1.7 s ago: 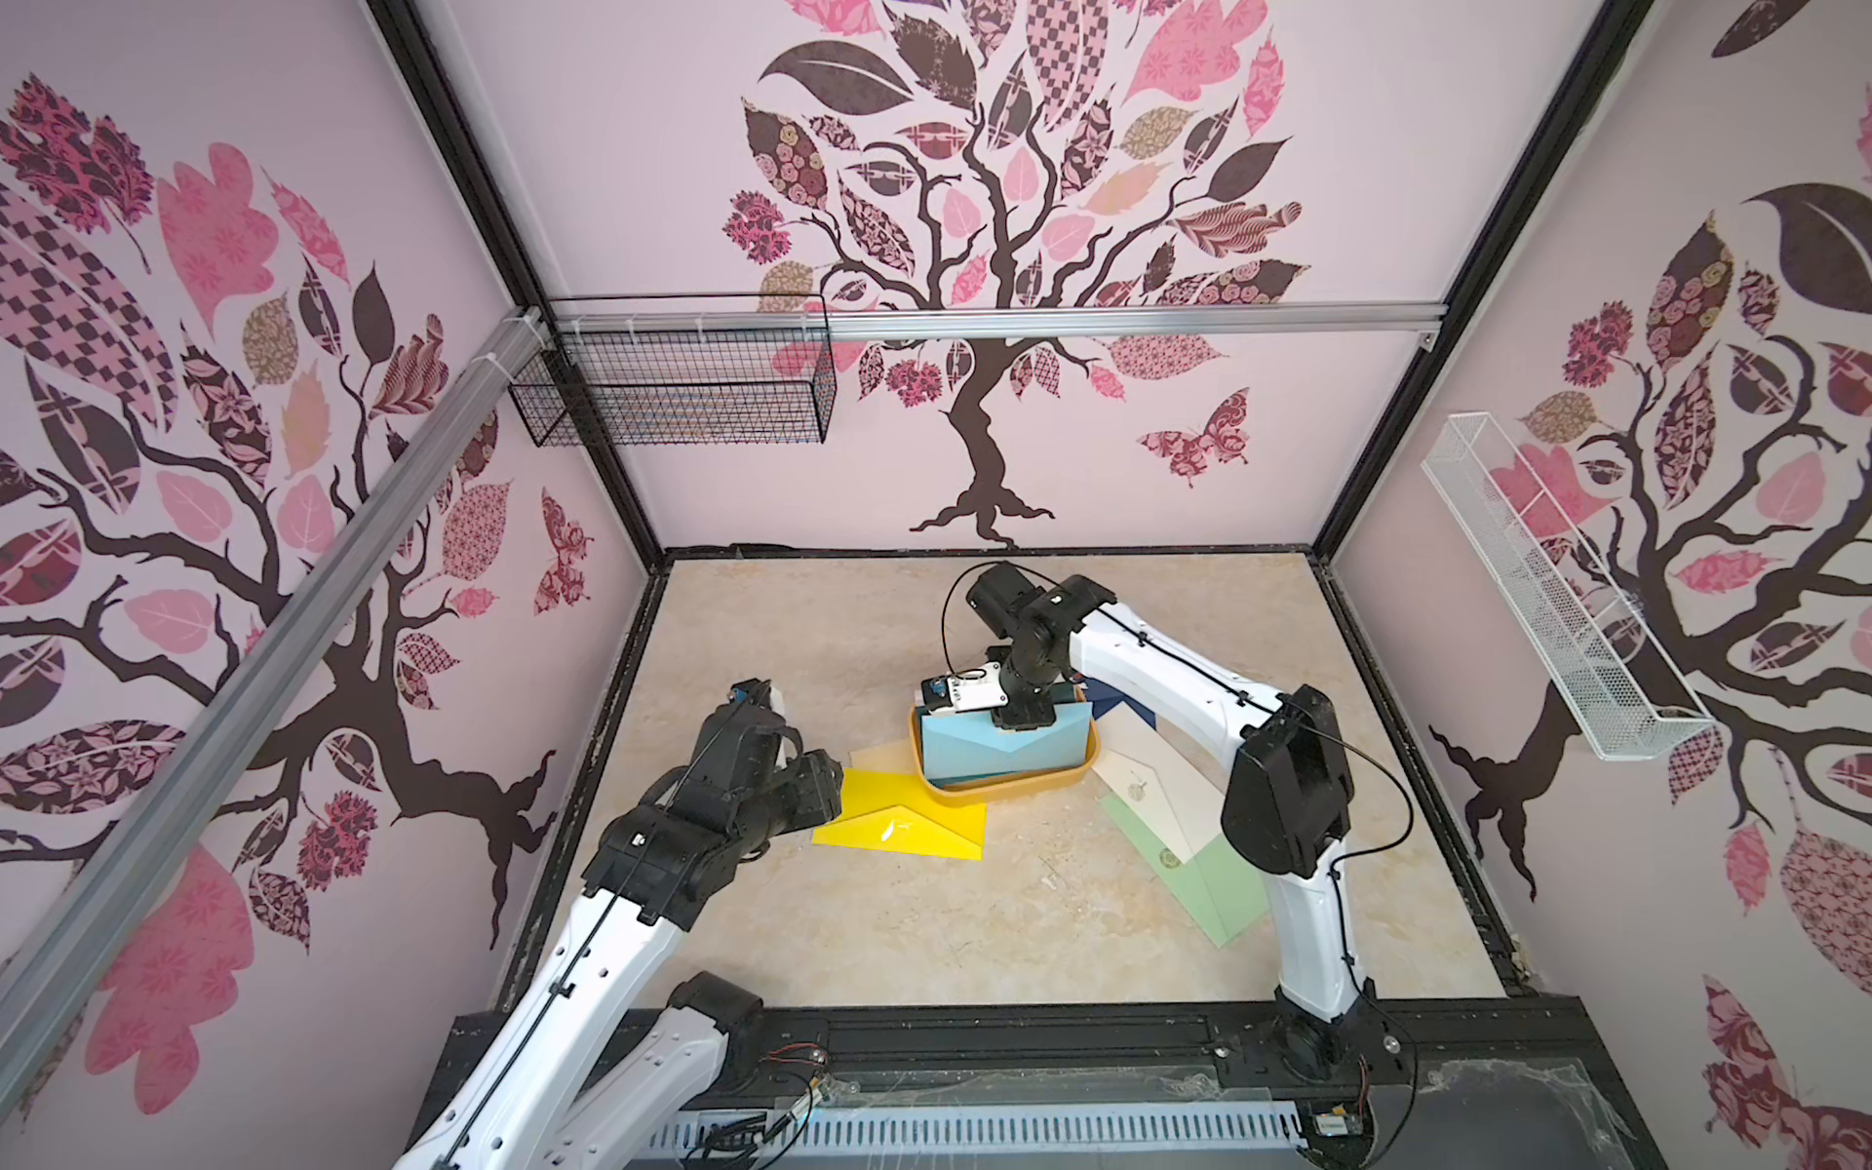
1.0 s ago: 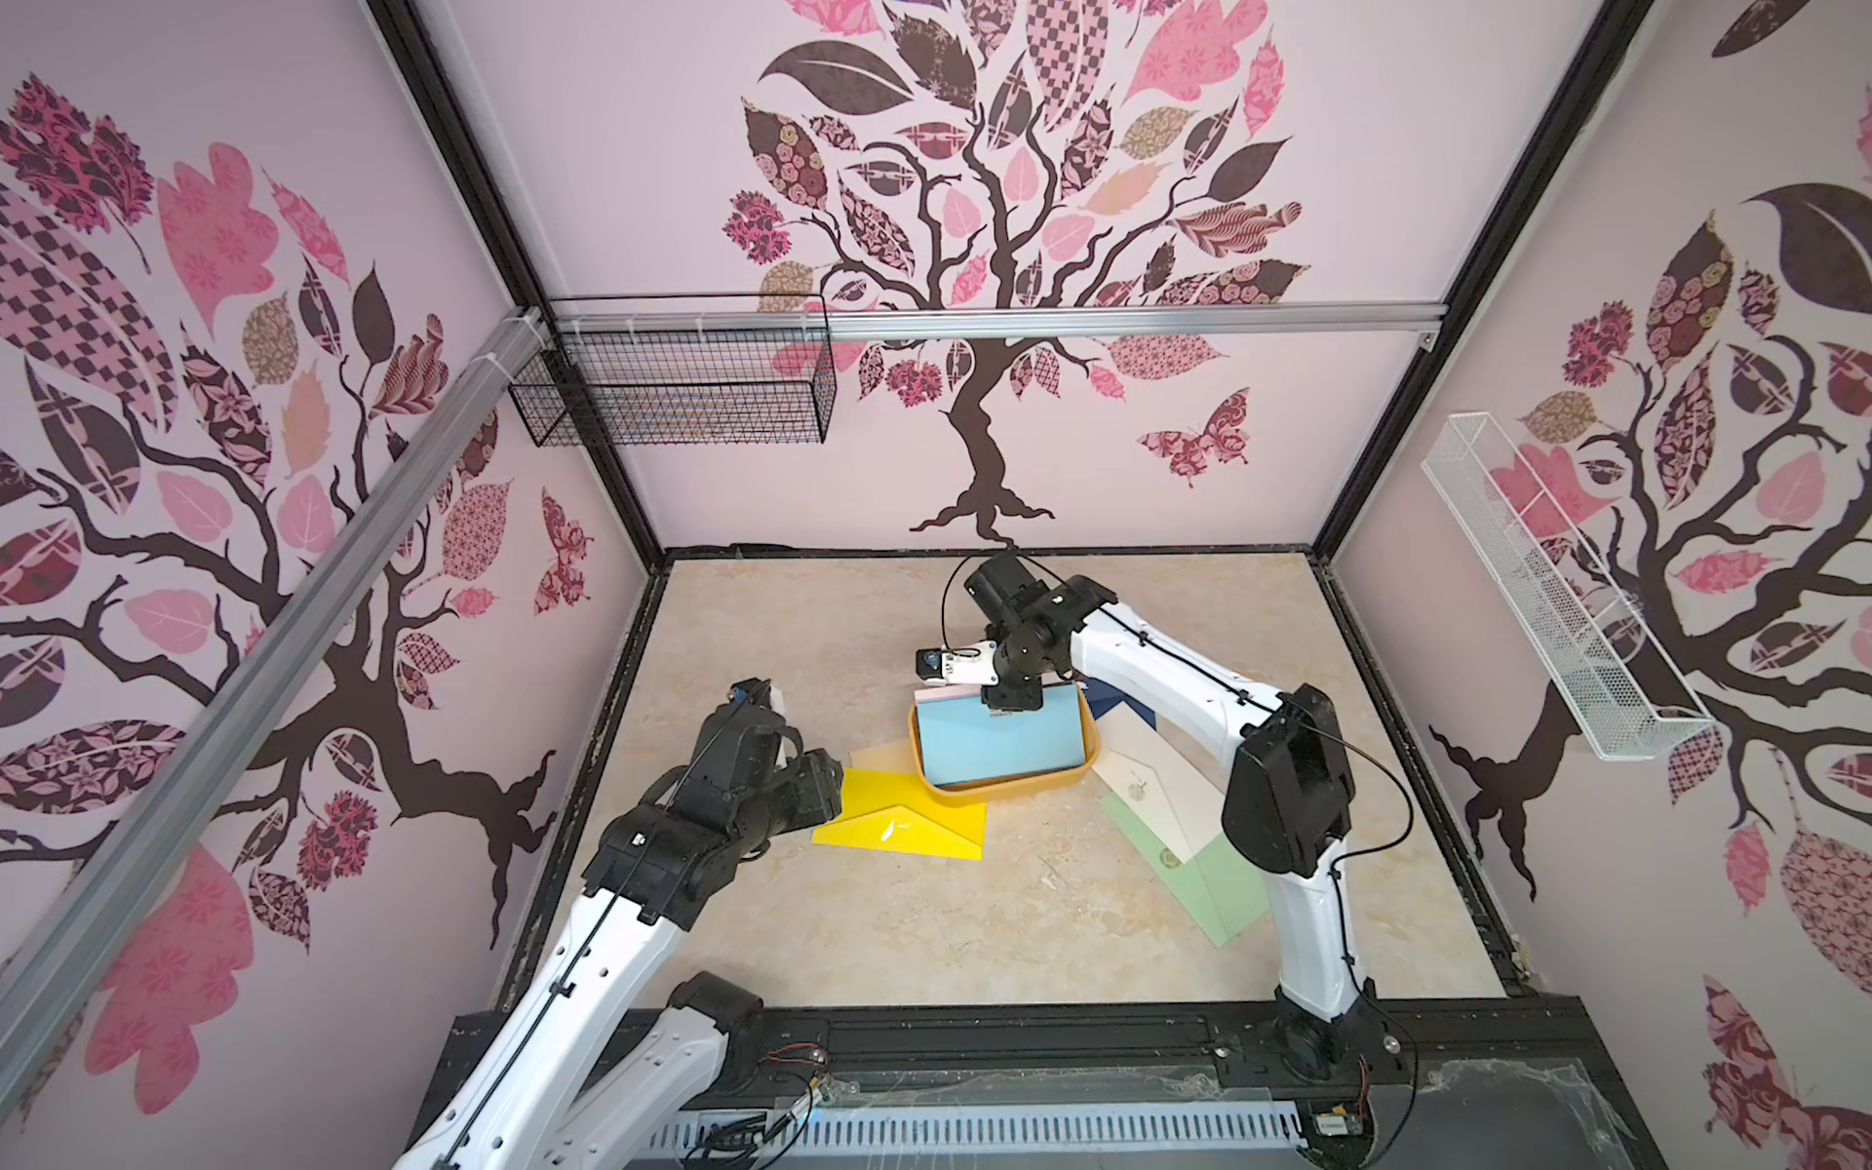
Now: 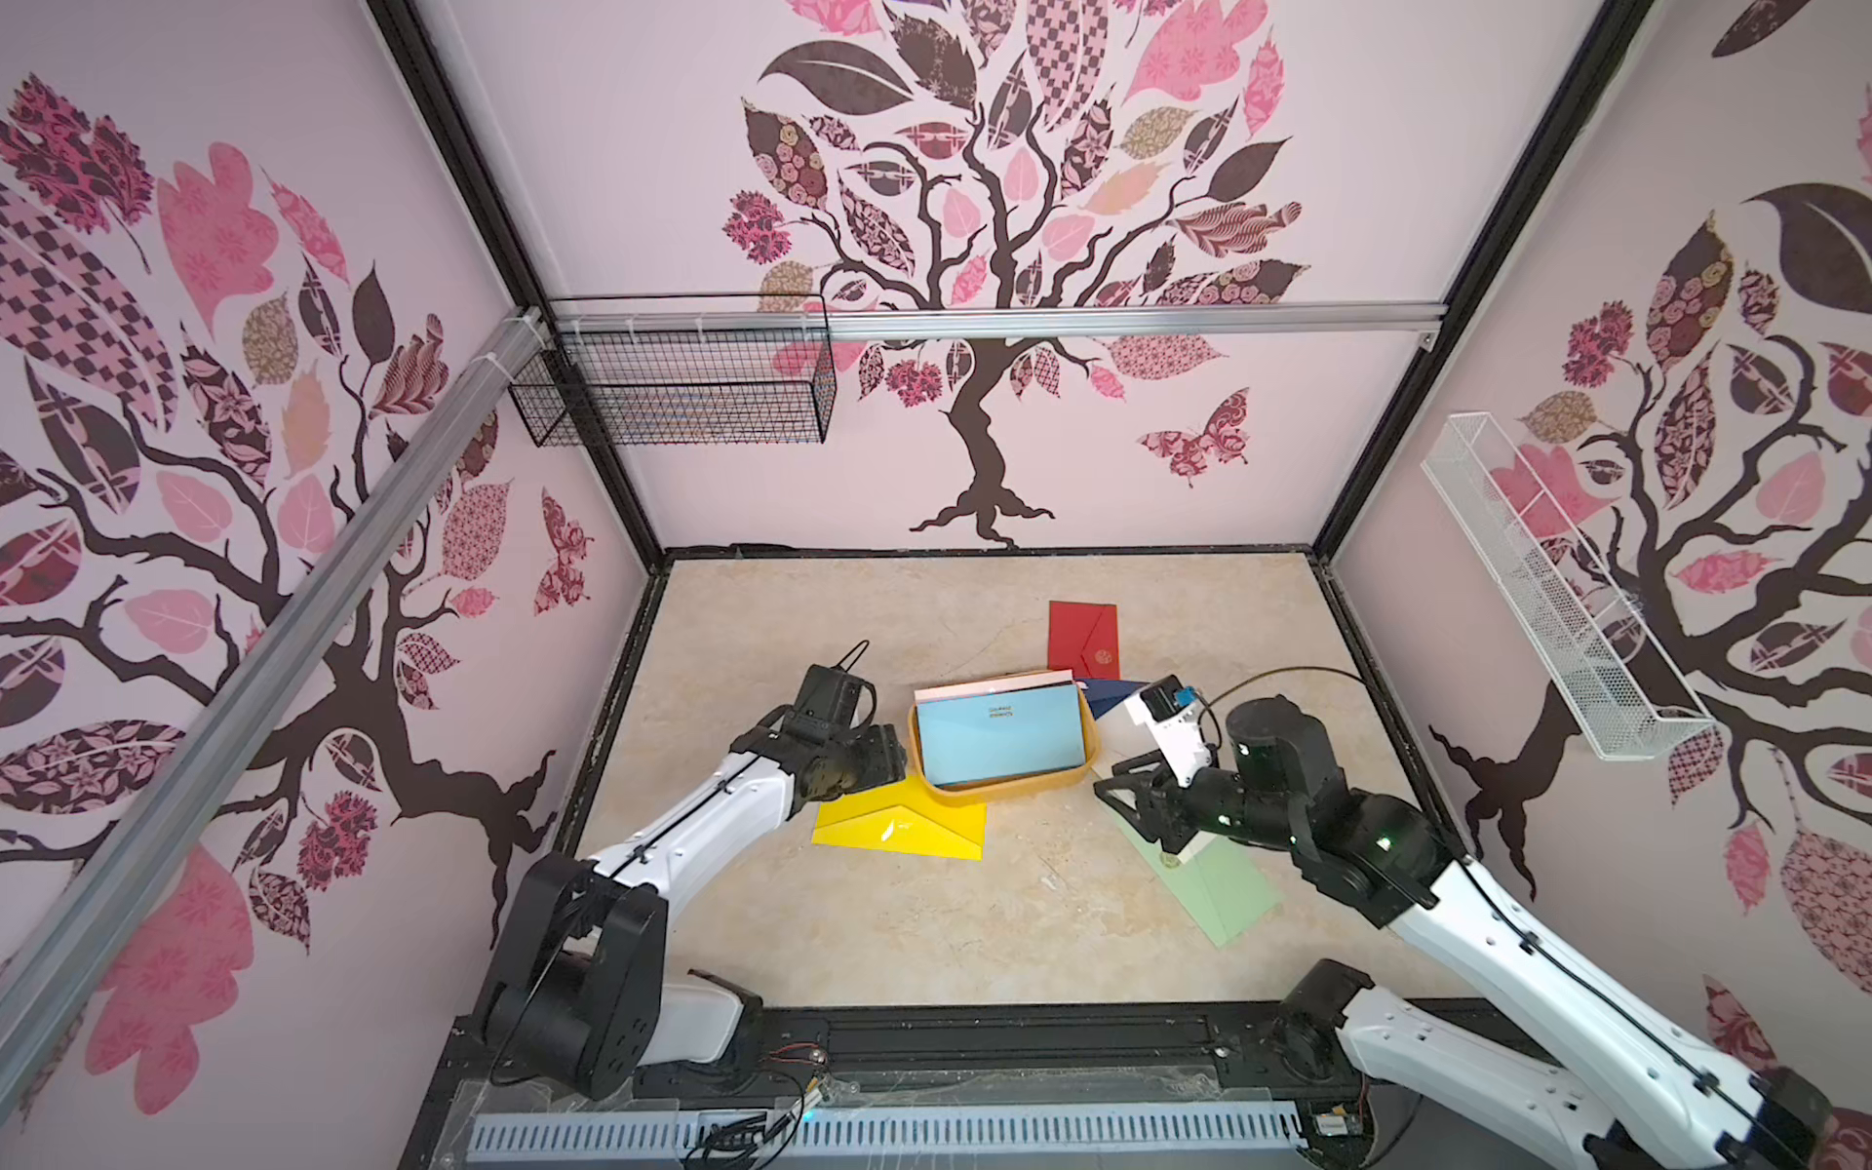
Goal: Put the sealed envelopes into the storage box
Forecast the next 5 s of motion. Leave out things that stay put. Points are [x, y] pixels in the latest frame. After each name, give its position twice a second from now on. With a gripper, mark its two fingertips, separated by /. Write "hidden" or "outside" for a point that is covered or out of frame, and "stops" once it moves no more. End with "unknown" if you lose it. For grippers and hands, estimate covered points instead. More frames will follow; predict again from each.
yellow envelope: [904, 816] [903, 824] [901, 832] [918, 857] [948, 880] [968, 886] [981, 884] [1016, 886] [1035, 885] [1045, 882] [1057, 873]
robot's left gripper: [858, 768]/[904, 756] [867, 801]/[907, 784] [870, 819]/[906, 801] [889, 872]/[923, 852] [935, 904]/[965, 895] [982, 889]/[993, 887] [1002, 885]/[1004, 885] [1032, 884]/[1034, 884] [1054, 880]/[1055, 879] [1061, 886]/[1063, 886] [1067, 870]/[1068, 869]
robot's right gripper: [1094, 788]/[1113, 772] [1110, 800]/[1129, 783] [1111, 804]/[1131, 787] [1109, 821]/[1129, 805] [1109, 831]/[1130, 819] [1107, 849]/[1127, 840] [1106, 848]/[1127, 843] [1096, 872]/[1118, 875] [1089, 862]/[1113, 870] stops

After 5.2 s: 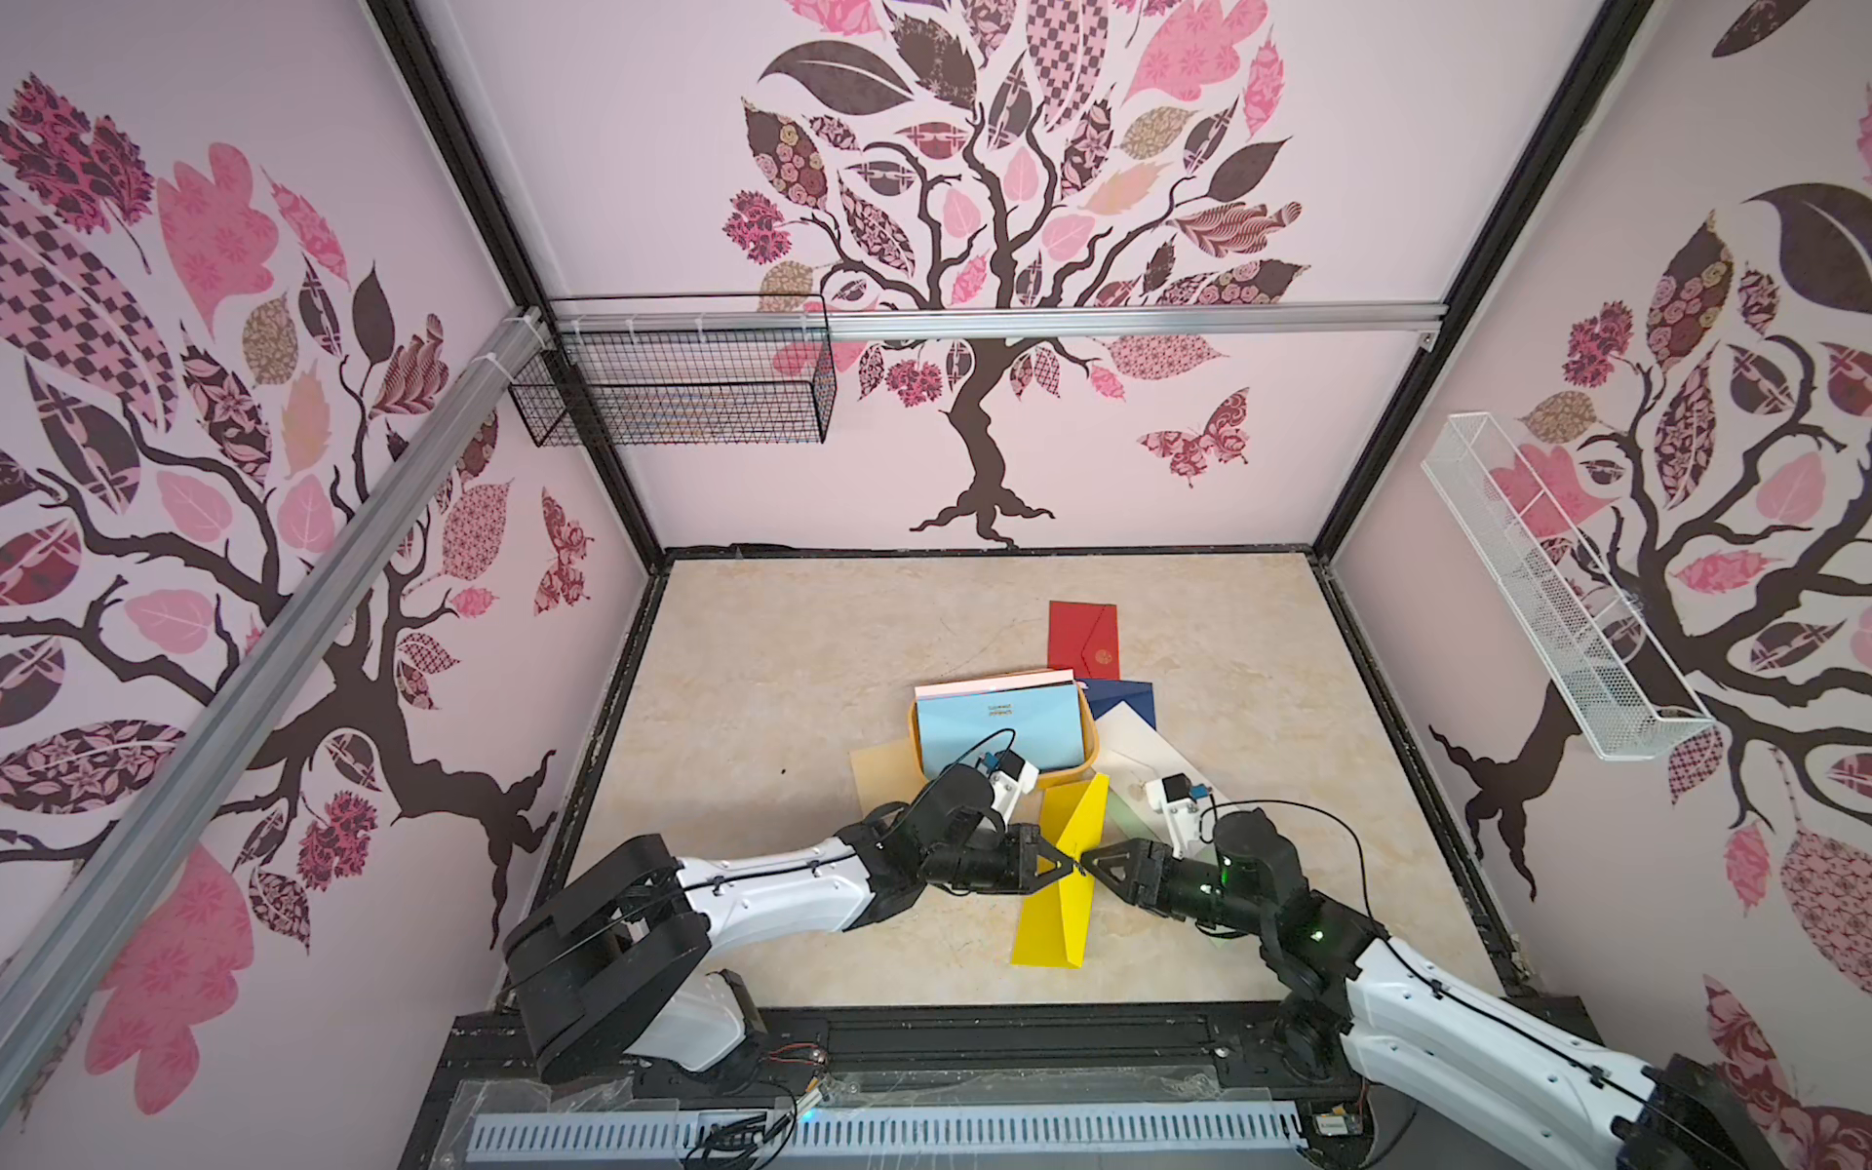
yellow envelope: [1062, 869] [1065, 863] [1065, 863] [1068, 790] [1048, 759] [1029, 729] [1017, 724] [1010, 736] stops
robot's left gripper: [1069, 867]/[1071, 867] [1075, 863]/[1077, 863] [1059, 869]/[1084, 866] [939, 839]/[978, 831] [843, 804]/[892, 800] [823, 810]/[875, 808] [821, 811]/[873, 809] [819, 811]/[873, 808] [820, 810]/[873, 808] [823, 811]/[877, 809] [805, 803]/[847, 780]
robot's right gripper: [1082, 858]/[1097, 867] [1086, 854]/[1093, 858] [1093, 856]/[1094, 856] [1088, 788]/[1088, 787] [1059, 689]/[1060, 688] [1039, 701]/[1039, 699] [1020, 721]/[1020, 720] [1012, 737]/[1012, 736] [1005, 739]/[1003, 732] [991, 715]/[989, 692] [1024, 669]/[1039, 652]

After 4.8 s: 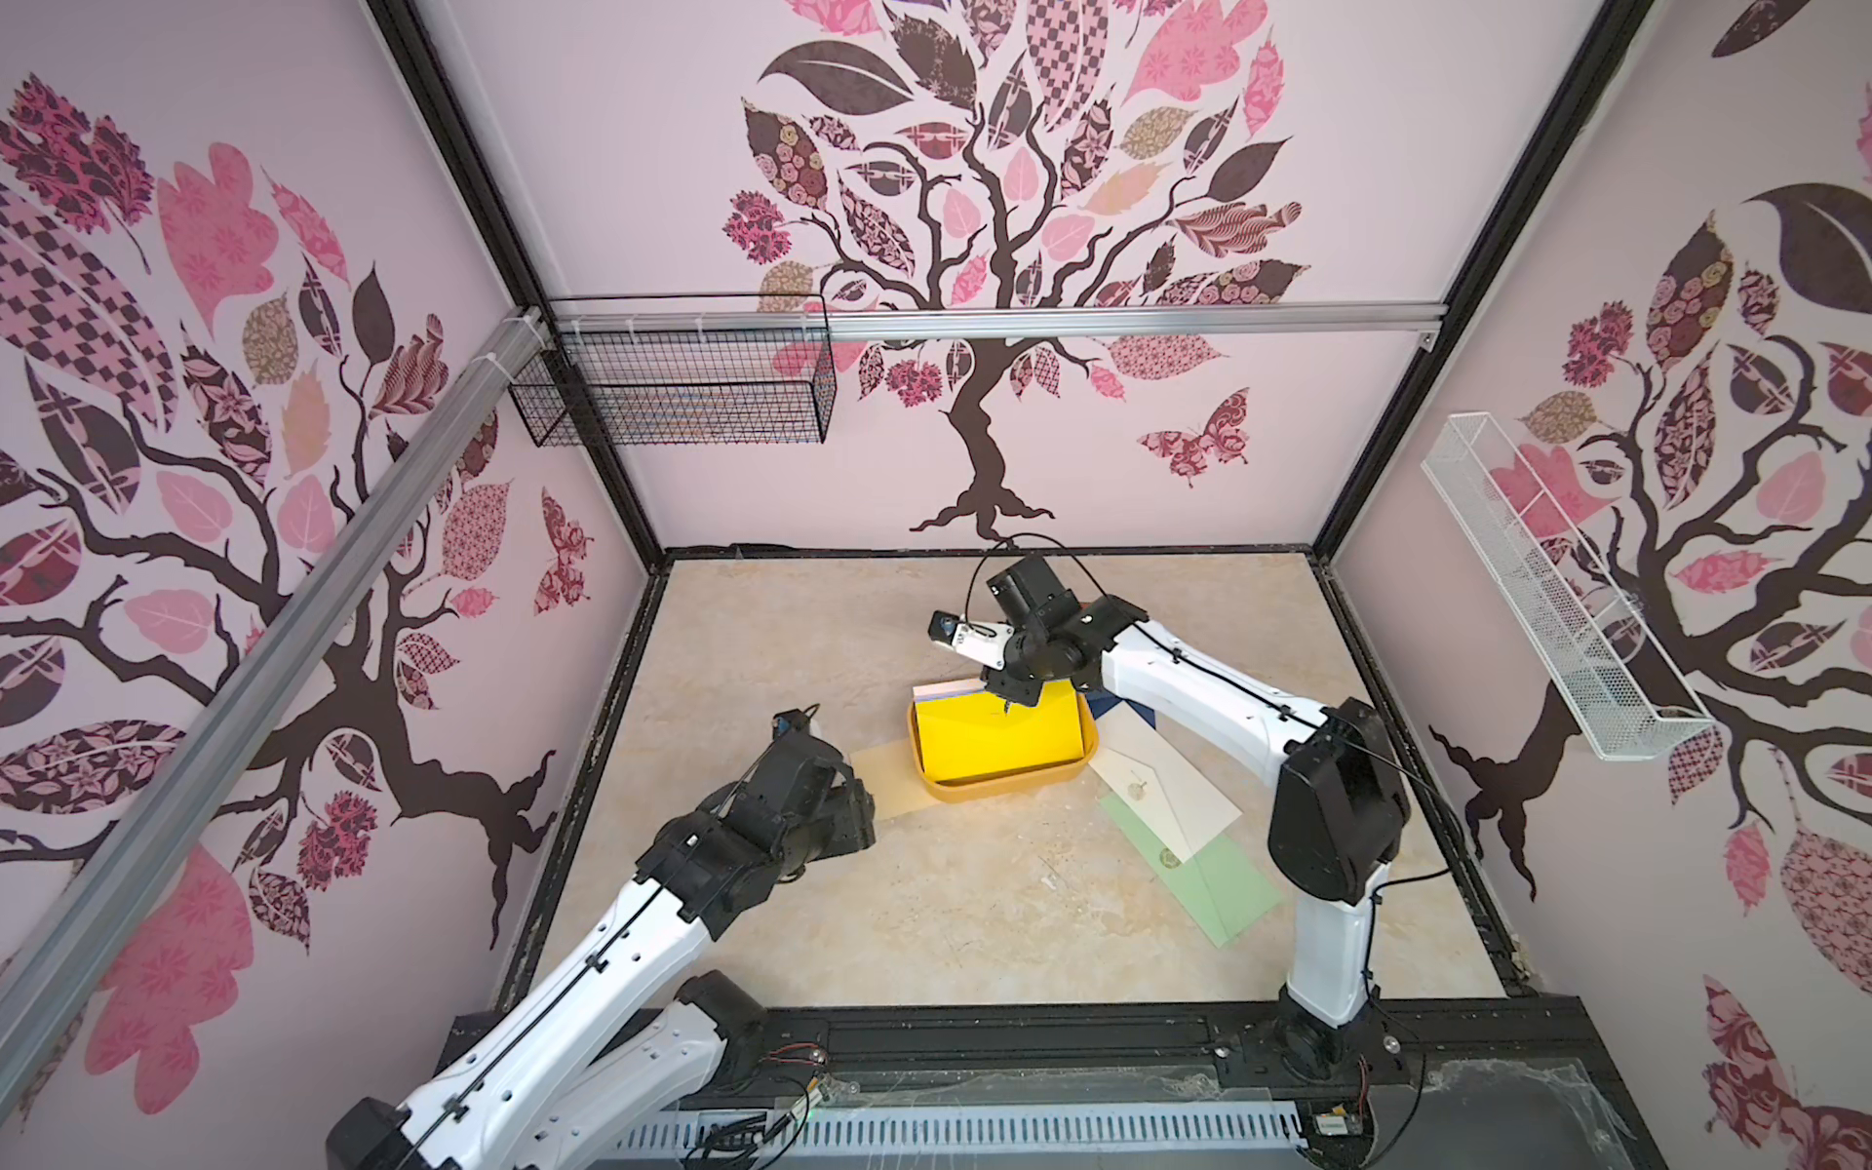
yellow envelope: [1000, 734] [998, 732] [997, 731] [997, 735] [976, 721] [954, 690] [948, 673] stops
tan envelope: [927, 772] [927, 772] [927, 772] [927, 782] [927, 795] [931, 795] [930, 801] [925, 816] [924, 826] stops
orange storage box: [1003, 746] [1003, 744] [1003, 743] [1002, 746] [979, 731] [956, 700] [950, 684] stops
robot's left gripper: [820, 814]/[872, 804] [837, 752]/[864, 737] [868, 754]/[879, 747] [874, 779]/[887, 772] [875, 814]/[889, 807] [873, 824]/[888, 816] [859, 855]/[877, 846] [868, 787]/[895, 775] [886, 818]/[912, 807] [871, 797]/[899, 783] [857, 814]/[876, 803]
robot's right gripper: [989, 674]/[996, 652] [1056, 730]/[1073, 716] [1092, 801]/[1108, 788] [1062, 822]/[1076, 818] [1011, 775]/[1023, 773] [955, 732]/[967, 731] [939, 727]/[951, 725] [961, 775]/[978, 774] [983, 782]/[1003, 782] [967, 793]/[990, 803] [935, 785]/[954, 796]

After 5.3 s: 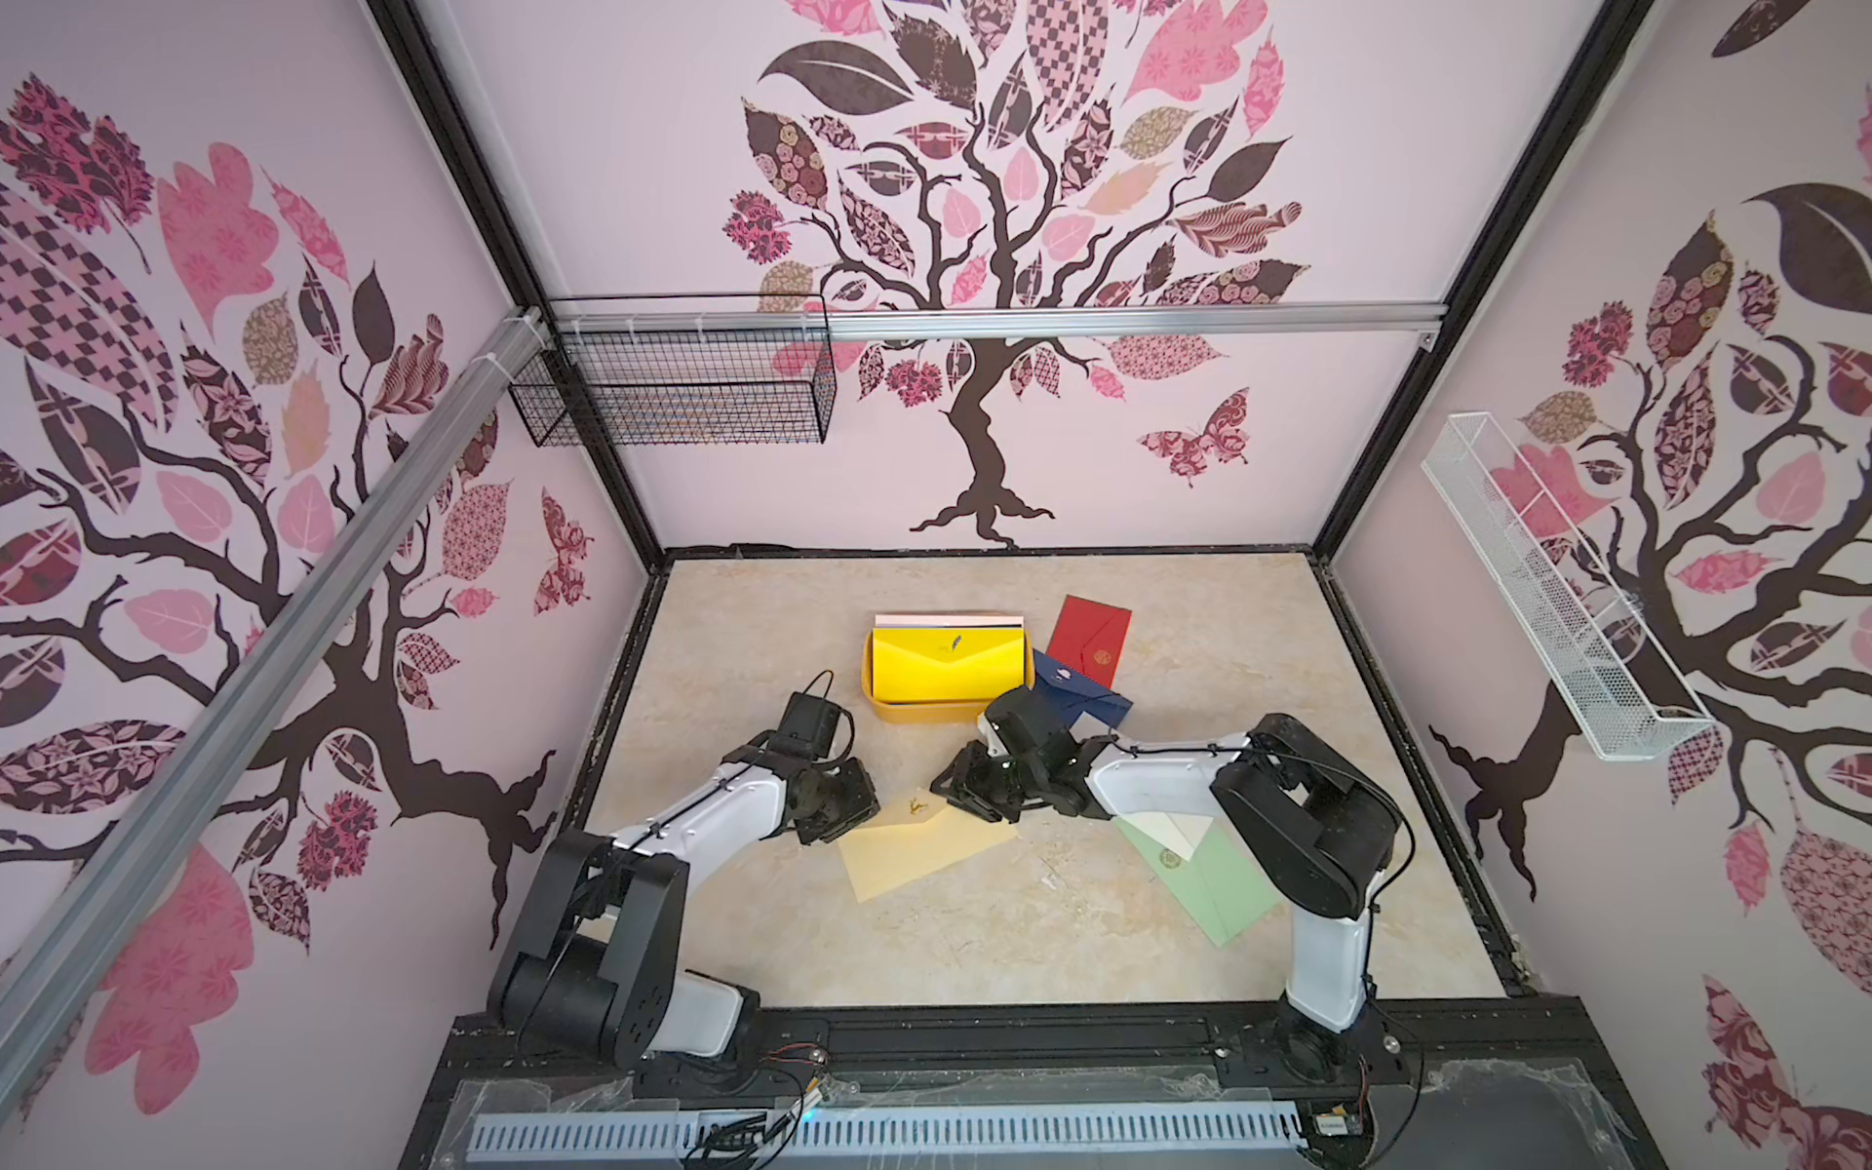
tan envelope: [924, 834] [921, 833] [914, 831] [926, 829] [942, 828] [942, 807] [950, 800] [967, 786] [950, 698] [946, 676] [942, 655]
robot's left gripper: [859, 816]/[877, 805] [860, 816]/[879, 805] [859, 826]/[878, 815] [859, 825]/[880, 812] [861, 747]/[893, 737] [924, 780]/[951, 783] [934, 804]/[950, 807] [940, 796]/[941, 796] [933, 677]/[934, 678] [924, 622]/[925, 623] [929, 639]/[929, 641]
robot's right gripper: [930, 787]/[948, 798] [931, 811]/[951, 823] [917, 791]/[930, 801] [922, 799]/[922, 800] [939, 802]/[940, 802] [974, 784]/[975, 784] [976, 796]/[976, 795] [978, 789]/[982, 784] [1064, 775]/[1080, 777] [1076, 805]/[1092, 807] [1073, 823]/[1088, 826]

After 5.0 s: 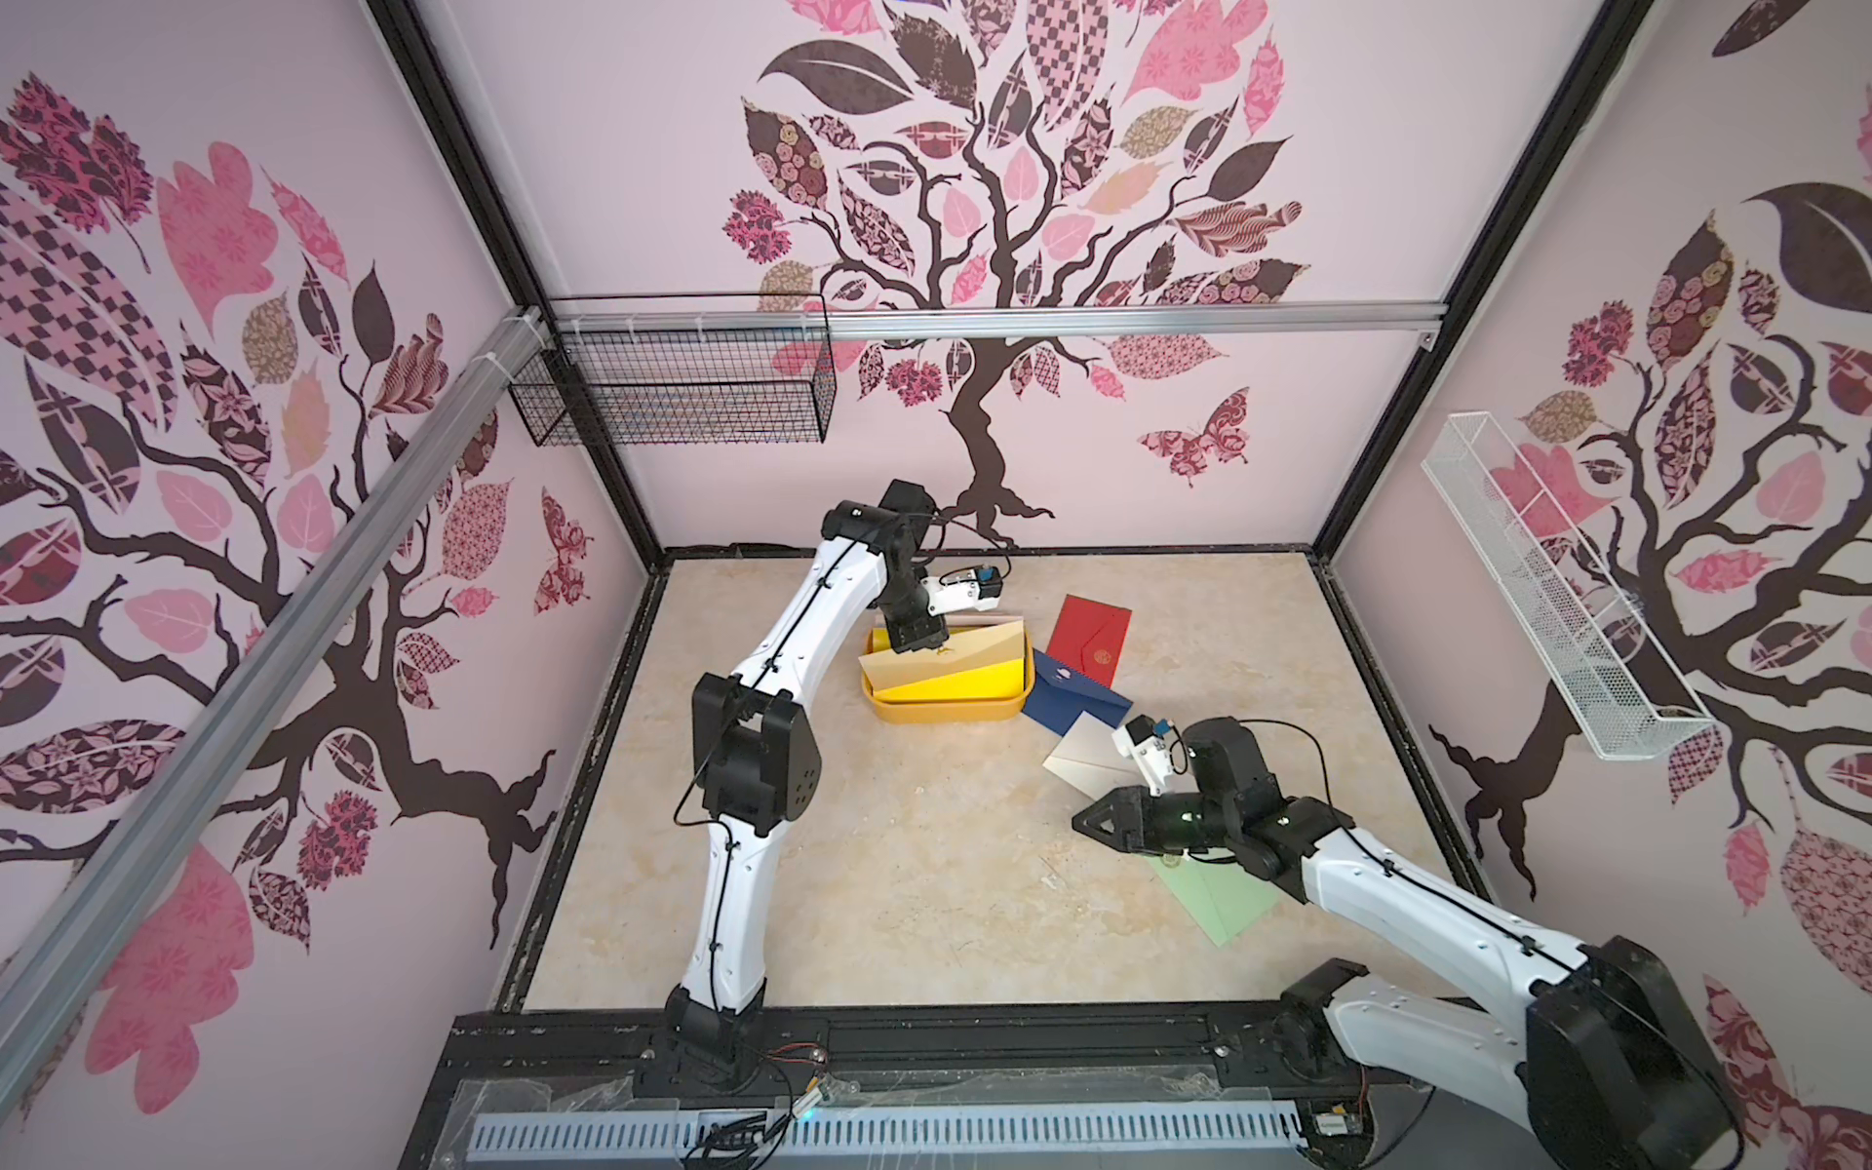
cream white envelope: [1135, 787] [1135, 787] [1135, 787] [1135, 787] [1135, 787] [1135, 787] [1135, 787] [1133, 797] [1128, 813] [1111, 817] [1096, 828]
robot's left gripper: [929, 639]/[929, 641] [926, 647]/[926, 648] [931, 628]/[936, 651] [920, 555]/[935, 586] [762, 548]/[836, 544] [769, 737]/[837, 714] [826, 816]/[869, 788] [845, 826]/[888, 801] stops
robot's right gripper: [1073, 823]/[1088, 826] [1072, 827]/[1086, 830] [1072, 827]/[1087, 831] [1076, 829]/[1091, 832] [1097, 762]/[1128, 767] [1114, 711]/[1148, 718] [1109, 731]/[1136, 736] [1105, 778]/[1138, 784] [1104, 799]/[1128, 805] [1100, 801]/[1113, 805] [1084, 824]/[1102, 829]

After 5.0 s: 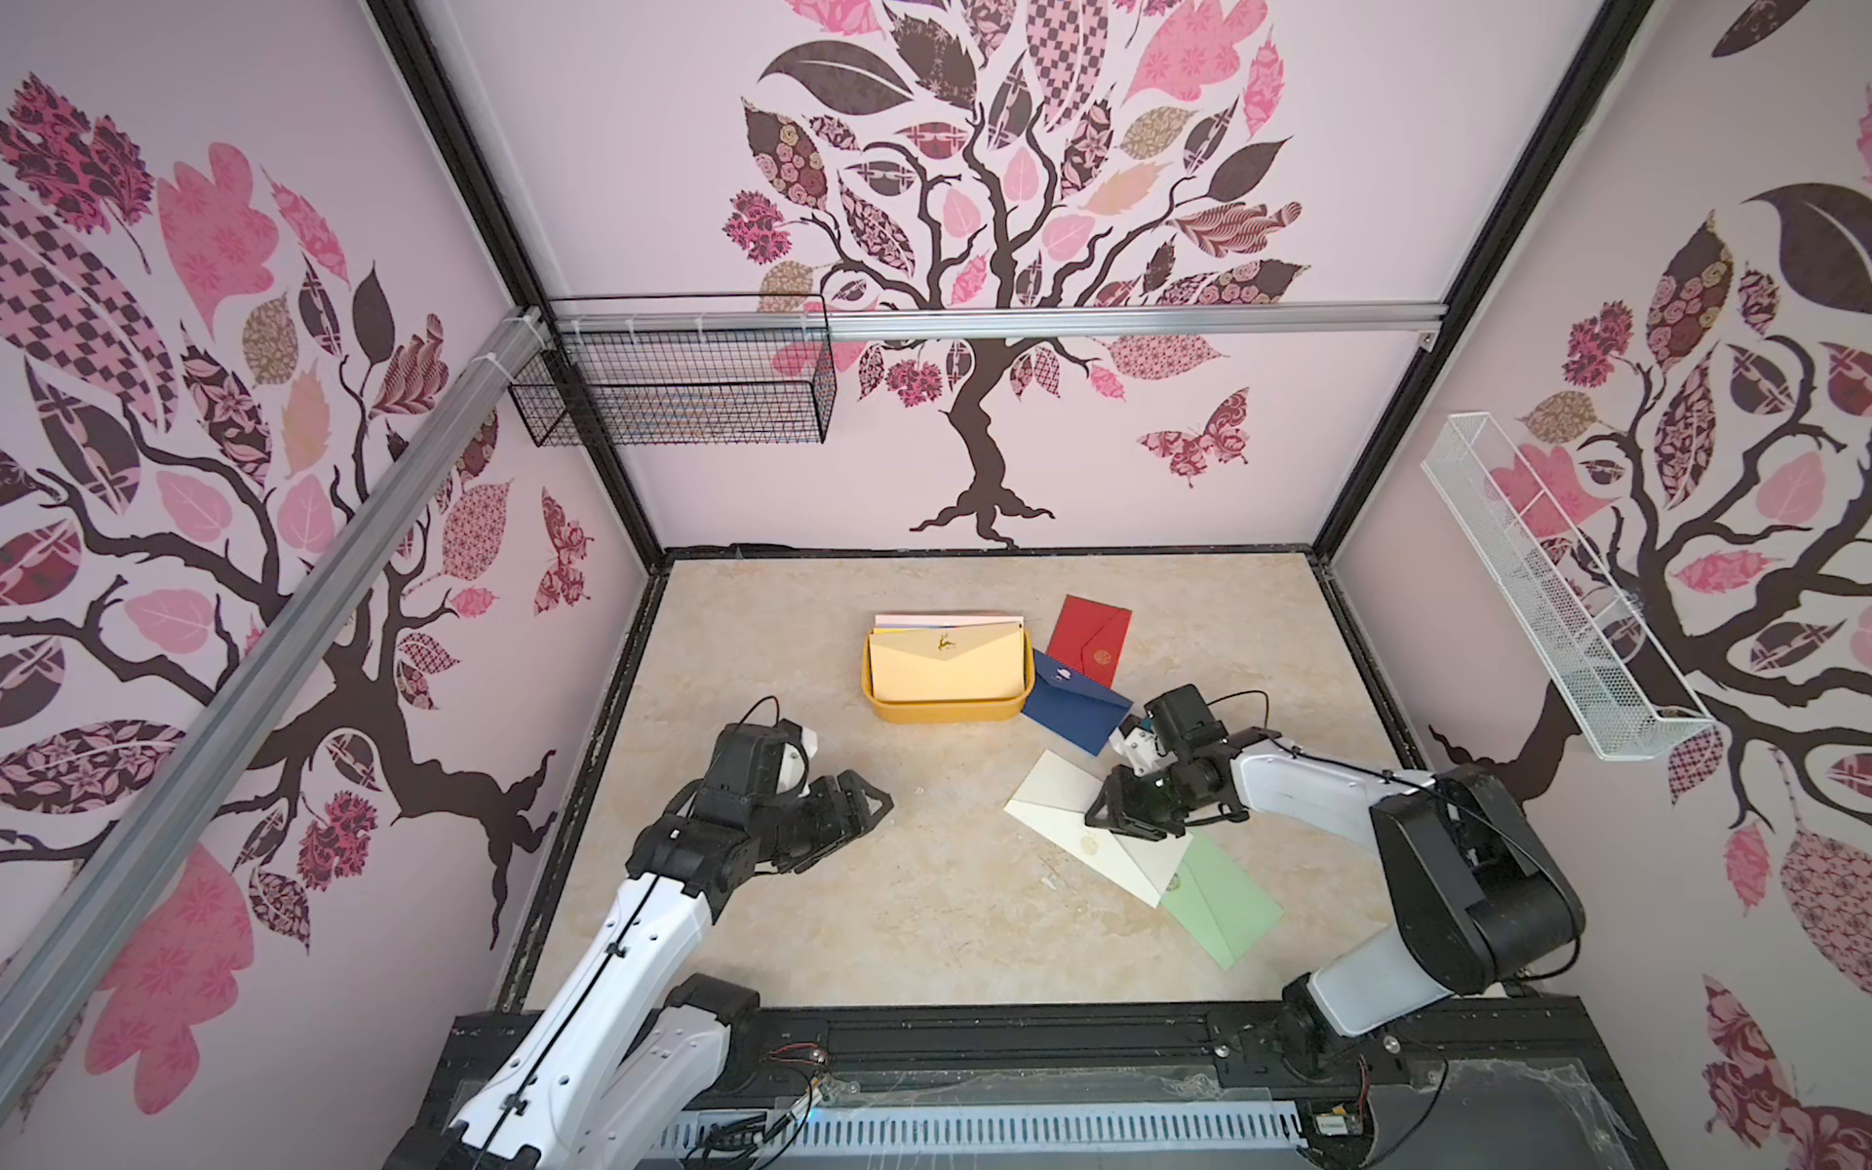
cream white envelope: [1097, 828] [1091, 828] [1064, 803] [1011, 790] [966, 782] [958, 776] [943, 721] [930, 655] [935, 643] [945, 656] [947, 666]
robot's left gripper: [848, 829]/[891, 803] [849, 830]/[892, 804] [878, 829]/[909, 802] [903, 793]/[923, 765] [931, 802]/[947, 783] [936, 778]/[940, 773] [916, 733]/[918, 733] [914, 644]/[916, 645] [927, 638]/[928, 639] [929, 651]/[929, 653] [933, 630]/[937, 659]
robot's right gripper: [1085, 822]/[1103, 828] [1079, 826]/[1080, 826] [1051, 782]/[1052, 782] [993, 770]/[994, 770] [956, 761]/[956, 762] [956, 760]/[957, 761] [1013, 765]/[1033, 773] [1085, 811]/[1107, 813] [1088, 828]/[1110, 828] stops

